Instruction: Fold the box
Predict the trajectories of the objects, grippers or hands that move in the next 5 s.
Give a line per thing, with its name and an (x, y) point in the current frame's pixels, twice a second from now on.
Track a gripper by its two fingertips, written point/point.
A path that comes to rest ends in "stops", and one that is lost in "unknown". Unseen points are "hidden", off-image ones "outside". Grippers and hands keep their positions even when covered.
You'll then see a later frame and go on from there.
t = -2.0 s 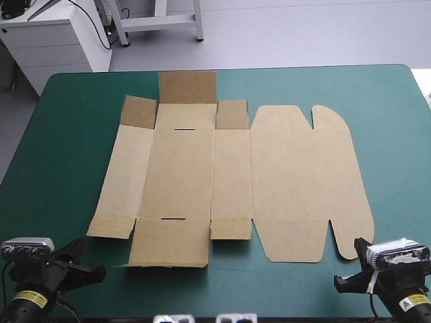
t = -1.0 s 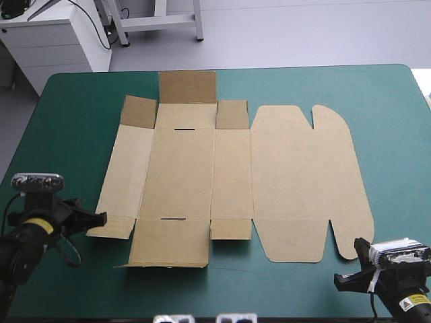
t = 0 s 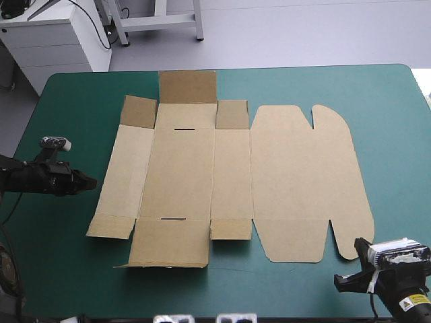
brown cardboard box: (236, 176) (236, 176) (236, 176) (239, 177) (245, 178) (247, 183) (247, 192) (244, 204) (246, 207) (251, 212) (247, 220)
left gripper: (93, 184)/(97, 182) (102, 193)/(106, 189) (114, 193)/(120, 189) (127, 193)/(134, 187) (133, 193)/(138, 189) (141, 183)/(144, 182) (149, 165)/(153, 165) (165, 151)/(168, 159) (184, 97)/(186, 157) (201, 95)/(198, 166) (195, 117)/(191, 176)

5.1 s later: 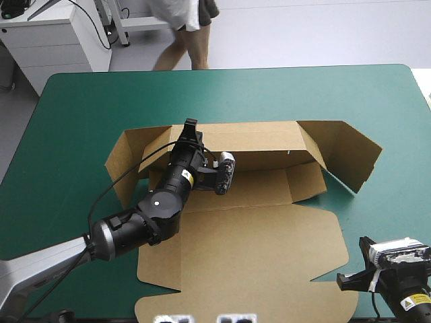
brown cardboard box: (245, 221) (241, 221) (240, 219) (240, 219) (240, 219) (240, 219) (233, 218) (229, 217) (225, 215) (223, 215) (220, 215)
left gripper: (192, 120)/(189, 178) (186, 115)/(184, 175) (181, 114)/(182, 175) stops
right gripper: (361, 238)/(337, 280) (362, 237)/(338, 278) (378, 200)/(352, 233) (367, 126)/(348, 139) (325, 109)/(313, 115) (311, 111)/(303, 114) (312, 124)/(305, 127) (317, 138)/(310, 141) (322, 151)/(315, 155) (325, 165)/(318, 169) (327, 179)/(321, 182)

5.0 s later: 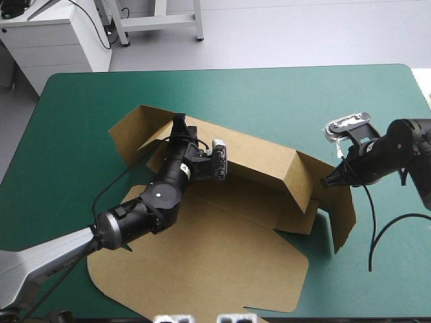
brown cardboard box: (220, 215) (217, 216) (212, 213) (209, 209) (209, 206) (209, 204) (208, 203) (204, 201) (202, 201) (196, 200) (192, 199)
left gripper: (180, 114)/(182, 172) (181, 115)/(183, 173) (178, 111)/(181, 168) (171, 101)/(177, 157) (171, 96)/(176, 154) (172, 92)/(176, 150) (174, 90)/(176, 148) (175, 89)/(176, 148) (172, 88)/(176, 146) (168, 83)/(177, 142) (172, 83)/(177, 142)
right gripper: (327, 179)/(321, 182) (326, 186)/(320, 190) (330, 192)/(323, 197) (331, 178)/(324, 182) (327, 156)/(319, 160) (323, 134)/(315, 137) (304, 129)/(296, 132) (299, 139)/(292, 143) (303, 149)/(296, 153) (298, 158)/(291, 162) (299, 169)/(292, 174)

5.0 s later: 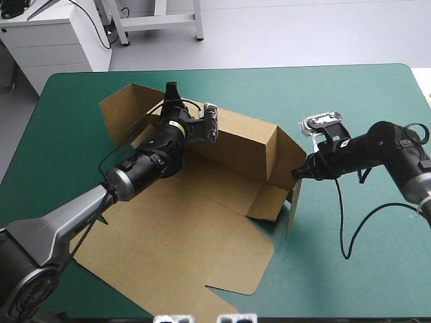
brown cardboard box: (192, 199) (193, 199) (192, 198) (194, 197) (193, 197) (195, 196) (205, 199) (213, 201) (217, 199) (222, 199) (226, 199)
left gripper: (172, 83)/(177, 142) (174, 83)/(178, 142) (172, 83)/(179, 141) (174, 76)/(181, 135) (186, 79)/(181, 137) (190, 80)/(181, 139) (184, 81)/(185, 146) (179, 81)/(188, 151) (176, 81)/(186, 150) (181, 86)/(189, 155) (188, 92)/(192, 160)
right gripper: (298, 170)/(292, 174) (302, 168)/(295, 178) (296, 168)/(284, 180) (271, 169)/(265, 186) (266, 175)/(264, 191) (264, 173)/(262, 186) (270, 159)/(262, 174) (273, 147)/(262, 163) (273, 138)/(260, 155) (274, 135)/(259, 150) (275, 133)/(258, 145)

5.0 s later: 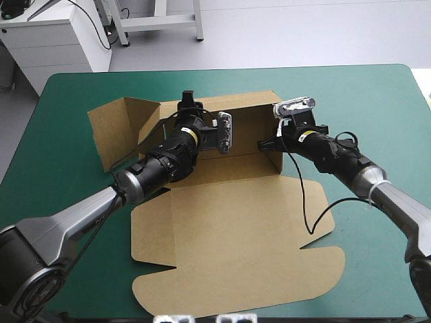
brown cardboard box: (226, 199) (229, 201) (232, 202) (246, 209) (265, 202) (269, 193) (274, 203) (281, 205) (284, 207) stops
left gripper: (188, 92)/(192, 160) (184, 88)/(193, 165) (156, 88)/(173, 162) (77, 83)/(107, 110) (82, 109)/(107, 144) (83, 157)/(109, 198) (82, 194)/(108, 241) stops
right gripper: (275, 133)/(258, 145) (275, 133)/(257, 145) (275, 132)/(257, 144) (278, 129)/(261, 139) (293, 110)/(276, 118) (288, 105)/(272, 113) (292, 118)/(276, 126) (296, 118)/(279, 125) (302, 104)/(284, 113) (304, 98)/(287, 107) (303, 101)/(284, 109)

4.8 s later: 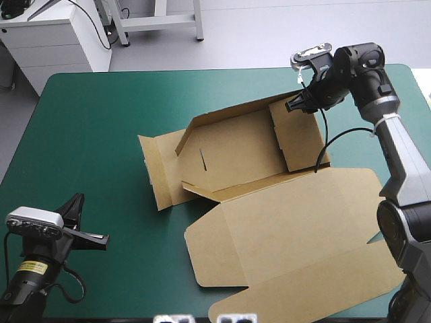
brown cardboard box: (284, 208) (283, 207) (283, 200) (288, 185) (293, 169) (295, 158) (288, 160) (284, 160) (282, 162) (280, 166) (279, 168)
left gripper: (82, 194)/(108, 241) (83, 194)/(108, 241) (83, 194)/(109, 241) (87, 190)/(113, 231) (91, 186)/(116, 221) (95, 174)/(120, 201) (109, 144)/(131, 160) (128, 134)/(143, 143) (143, 125)/(152, 133) (158, 116)/(164, 123) (170, 108)/(174, 116)
right gripper: (304, 98)/(286, 107) (301, 105)/(283, 113) (296, 124)/(277, 132) (310, 105)/(290, 114) (324, 86)/(303, 96) (333, 71)/(312, 82) (329, 71)/(307, 82) (326, 71)/(305, 82) (321, 73)/(300, 84) (314, 78)/(293, 88) (308, 81)/(288, 92)

